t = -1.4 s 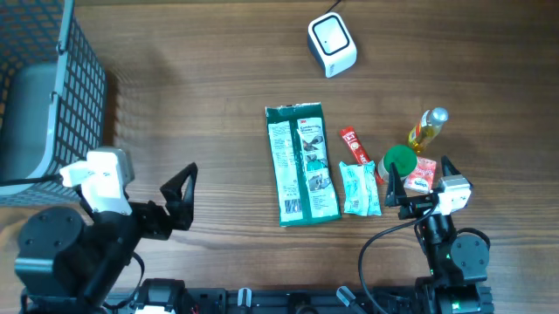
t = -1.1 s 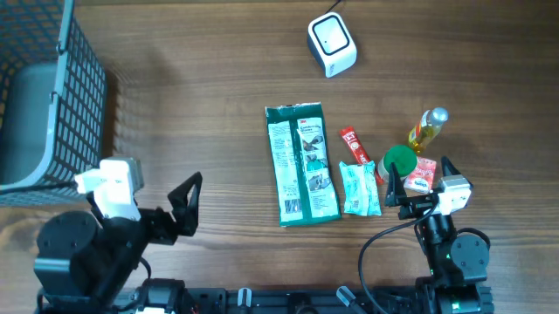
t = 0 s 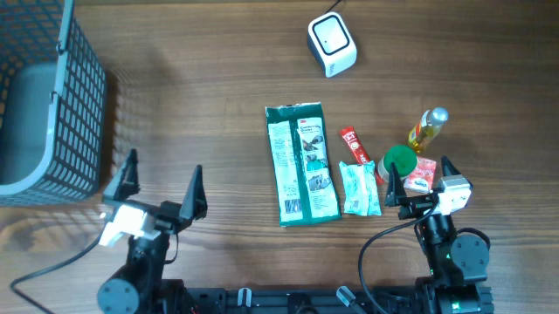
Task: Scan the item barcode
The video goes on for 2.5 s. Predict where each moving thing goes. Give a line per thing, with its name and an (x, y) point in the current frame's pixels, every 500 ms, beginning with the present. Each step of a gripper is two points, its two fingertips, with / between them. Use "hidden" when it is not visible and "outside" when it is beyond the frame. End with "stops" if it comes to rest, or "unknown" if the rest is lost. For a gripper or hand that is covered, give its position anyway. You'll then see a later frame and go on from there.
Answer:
robot's left gripper: (137, 150)/(193, 164) (156, 165)/(201, 167) stops

